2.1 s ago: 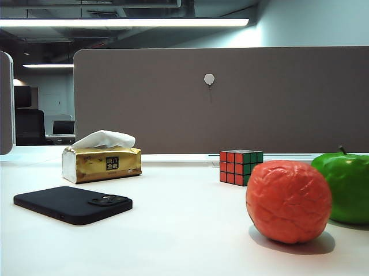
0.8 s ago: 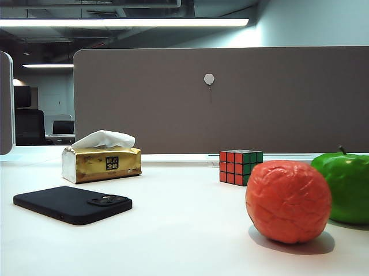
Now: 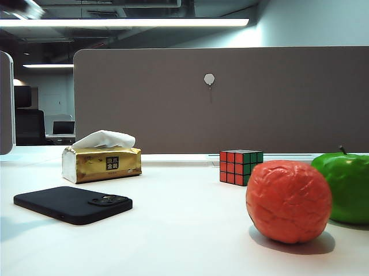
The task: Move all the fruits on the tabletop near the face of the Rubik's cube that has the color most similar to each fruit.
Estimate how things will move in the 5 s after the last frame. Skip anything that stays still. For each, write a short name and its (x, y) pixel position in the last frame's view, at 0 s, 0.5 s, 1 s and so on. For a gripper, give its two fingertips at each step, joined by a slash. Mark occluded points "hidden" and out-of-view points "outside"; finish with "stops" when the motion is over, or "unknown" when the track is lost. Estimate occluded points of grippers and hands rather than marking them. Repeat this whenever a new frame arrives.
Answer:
green apple: (349, 189) (349, 189) (349, 189) (349, 189) (349, 189) (349, 189) (349, 189) (349, 189) (347, 188) (331, 184) (306, 175)
robot's left gripper: (27, 12)/(27, 12) (102, 38)/(102, 38) (105, 28)/(105, 28) (105, 28)/(105, 28) (105, 28)/(105, 28) (105, 28)/(105, 28) (103, 41)/(103, 41) (106, 40)/(106, 40) stops
robot's right gripper: outside outside outside outside outside outside outside (365, 161)/(365, 161) outside (366, 186)/(366, 186) (334, 180)/(334, 180)

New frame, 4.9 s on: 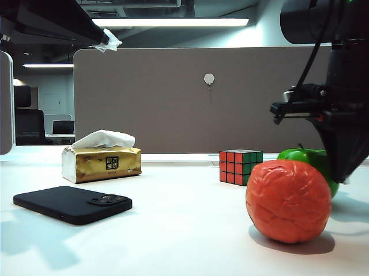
green apple: (308, 176) (288, 172) (281, 171) (276, 170) stops
wrinkled red-orange fruit: (289, 201) (289, 201) (289, 201) (289, 201) (289, 201) (289, 201) (288, 201) (287, 200) (268, 186) (263, 183) (254, 178)
robot's right gripper: (338, 182)/(338, 182) (314, 165)/(314, 165) (300, 162)/(300, 162) (314, 184)/(314, 184) outside outside outside (311, 182)/(311, 182) (293, 203)/(293, 203) (281, 196)/(281, 196) (279, 182)/(279, 182)

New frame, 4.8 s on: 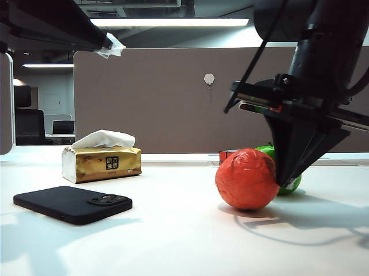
wrinkled red-orange fruit: (247, 179) (266, 177) (270, 178) (263, 178) (249, 176) (222, 169) (224, 168) (225, 168) (224, 168) stops
robot's right gripper: (281, 186)/(281, 186) (280, 186)/(280, 186) (292, 192)/(292, 192) (292, 186)/(292, 186) (283, 190)/(283, 190) (240, 162)/(240, 162) (236, 157)/(236, 157) (228, 116)/(228, 116) (236, 140)/(236, 140) (227, 157)/(227, 157) (227, 172)/(227, 172)

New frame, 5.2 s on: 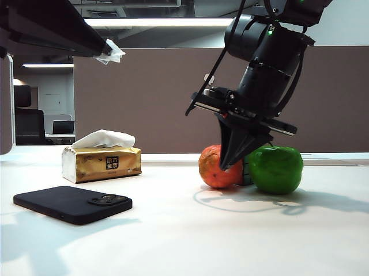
robot's left gripper: (109, 52)/(109, 52) (109, 52)/(109, 52) (112, 42)/(112, 42) (112, 26)/(112, 26) outside outside outside outside outside outside outside
robot's right gripper: (223, 169)/(223, 169) (224, 171)/(224, 171) (200, 85)/(200, 85) (217, 38)/(217, 38) outside outside outside outside outside outside outside

